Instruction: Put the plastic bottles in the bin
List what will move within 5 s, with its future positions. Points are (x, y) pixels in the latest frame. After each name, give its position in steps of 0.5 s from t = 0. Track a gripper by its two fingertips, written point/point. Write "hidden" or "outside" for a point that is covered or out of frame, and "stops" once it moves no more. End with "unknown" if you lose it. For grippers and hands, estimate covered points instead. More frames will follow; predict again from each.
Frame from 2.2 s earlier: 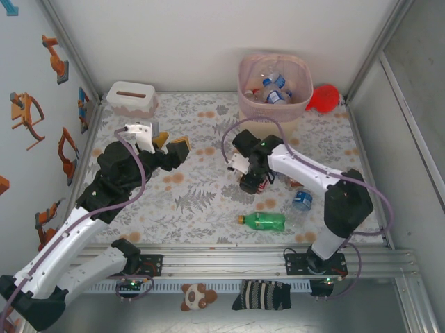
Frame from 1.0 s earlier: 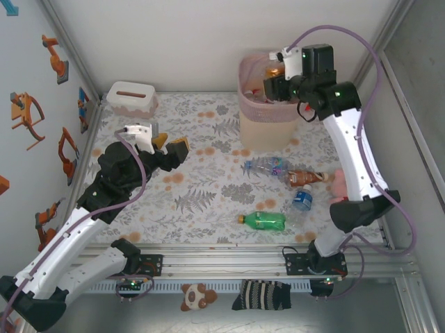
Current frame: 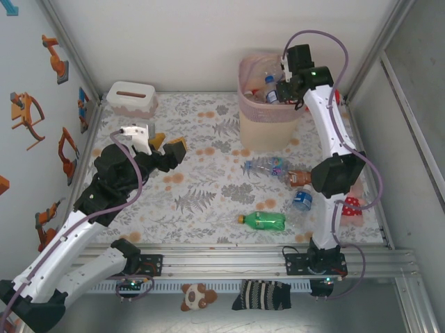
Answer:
blue-label water bottle with white cap: (300, 206) (300, 206) (300, 206) (300, 206) (300, 206) (300, 206) (300, 206) (300, 206) (303, 197) (310, 160) (309, 101)
brown coffee bottle: (307, 178) (307, 178) (307, 178) (307, 178) (307, 178) (307, 178) (307, 178) (307, 178) (308, 181) (309, 187) (311, 188)
robot's left gripper: (164, 134)/(183, 139) (163, 133)/(181, 139) (164, 134)/(183, 139) (171, 135)/(189, 140) (174, 137)/(191, 142) (173, 139)/(191, 144) (175, 141)/(192, 145) (175, 141)/(192, 145) (175, 142)/(192, 145) (175, 141)/(192, 144) (173, 139)/(190, 142)
robot's right gripper: (284, 94)/(299, 90) (282, 91)/(302, 87) (290, 85)/(309, 83) (297, 115)/(316, 113) (297, 157)/(316, 161) (294, 196)/(313, 205) (290, 203)/(306, 214) (290, 203)/(304, 211) (298, 194)/(311, 202) (308, 157)/(324, 162) (306, 103)/(324, 105)

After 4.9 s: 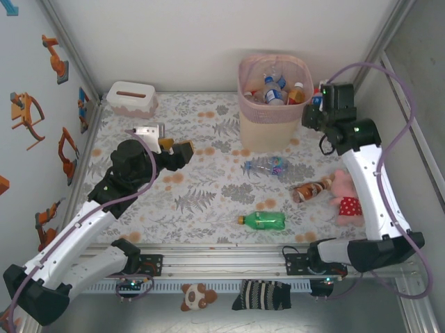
blue-label water bottle with white cap: (314, 110) (287, 69) (260, 69) (255, 76) (251, 87) stops
robot's left gripper: (173, 139)/(191, 143) (169, 139)/(186, 143) (162, 140)/(180, 144) (160, 142)/(179, 145) (160, 142)/(179, 145) (162, 142)/(180, 145) (161, 142)/(179, 145) (156, 142)/(175, 146) (153, 144)/(172, 147) (152, 144)/(171, 148) (171, 148)/(188, 152)
robot's right gripper: (310, 113)/(328, 115) (278, 71)/(292, 74) (251, 69)/(262, 73) (244, 75)/(258, 80) (250, 69)/(265, 74) (247, 73)/(256, 77) (238, 82)/(251, 87) (239, 73)/(253, 78) (236, 68)/(250, 72) (239, 69)/(253, 73) (250, 65)/(266, 70)

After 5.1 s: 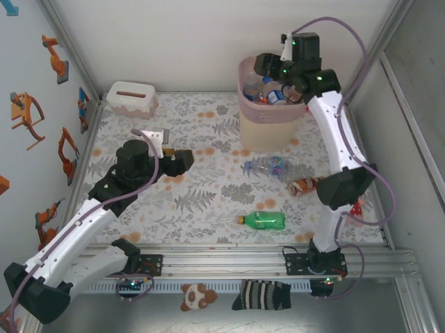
brown coffee bottle: (308, 185) (308, 185) (308, 185) (308, 185) (308, 183) (311, 175) (319, 160) (320, 126) (318, 86) (312, 66) (300, 77)
robot's left gripper: (175, 149)/(192, 152) (190, 148)/(205, 150) (192, 148)/(207, 150) (193, 148)/(208, 150) (192, 148)/(207, 150) (191, 148)/(206, 149) (191, 147)/(206, 149) (192, 145)/(207, 147) (192, 143)/(207, 144) (186, 142)/(202, 144) (180, 143)/(197, 145)
robot's right gripper: (258, 64)/(274, 68) (302, 99)/(319, 106) (306, 148)/(320, 161) (299, 170)/(308, 190) (294, 174)/(300, 191) (296, 174)/(300, 188) (308, 156)/(317, 168) (319, 124)/(334, 132) (311, 90)/(326, 93) (298, 78)/(311, 80) (291, 86)/(306, 88)

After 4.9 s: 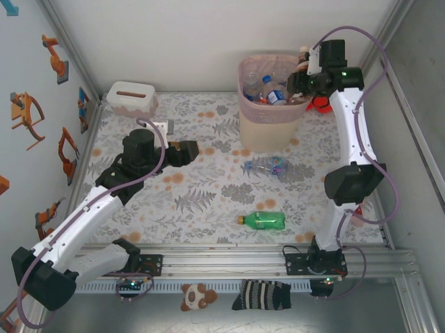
brown coffee bottle: (300, 74) (298, 86) (299, 87) (297, 89) stops
robot's left gripper: (181, 143)/(197, 144) (180, 143)/(197, 145) (180, 144)/(197, 145) (181, 144)/(197, 145) (179, 144)/(196, 146) (184, 146)/(198, 148) (208, 159)/(219, 169) (237, 196)/(238, 214) (241, 213)/(240, 229) (243, 214)/(242, 227) (243, 217)/(243, 224)
robot's right gripper: (291, 86)/(306, 88) (293, 85)/(311, 86) (297, 83)/(304, 84) (297, 83)/(299, 84) (294, 87)/(295, 87) (298, 80)/(301, 80) (306, 88)/(309, 89) (316, 103)/(320, 104) (322, 108)/(326, 109) stops

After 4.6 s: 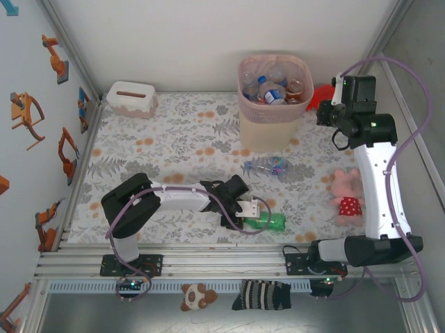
green soda bottle: (264, 221) (264, 218) (267, 190) (270, 141) (252, 71) (252, 60) (271, 75) (290, 89) (288, 93) (284, 95) (281, 96)
robot's left gripper: (243, 215)/(242, 226) (243, 216)/(242, 223) (245, 199)/(245, 206) (246, 152)/(249, 159) (237, 96)/(243, 101) (247, 89)/(253, 90) (269, 99)/(275, 99) (270, 102)/(280, 103) (267, 102)/(278, 103) (243, 101)/(256, 104) (225, 105)/(240, 108)
robot's right gripper: (323, 109)/(327, 110) (323, 109)/(327, 110) (326, 108)/(330, 108) (329, 107)/(333, 107) (327, 107)/(332, 107) (325, 107)/(329, 108) (324, 108)/(328, 109) (324, 108)/(328, 109) (310, 104)/(318, 106) (273, 99)/(283, 99) (259, 90)/(267, 91)

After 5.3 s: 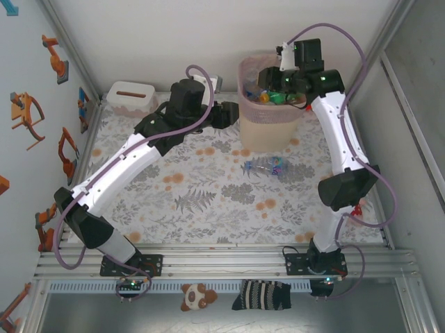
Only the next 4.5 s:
robot's left gripper: (222, 105)/(237, 108) (219, 107)/(234, 109) (219, 113)/(234, 116) (222, 130)/(236, 131) (226, 148)/(237, 140) (236, 163)/(242, 150) (244, 171)/(248, 157) (249, 166)/(252, 154) (249, 167)/(251, 156) (249, 165)/(251, 159)
robot's right gripper: (259, 80)/(267, 82) (267, 81)/(277, 82) (276, 90)/(285, 91) (288, 89)/(299, 90) (297, 97)/(308, 98) (305, 98)/(317, 100) (308, 102)/(321, 103) (312, 104)/(325, 104) stops

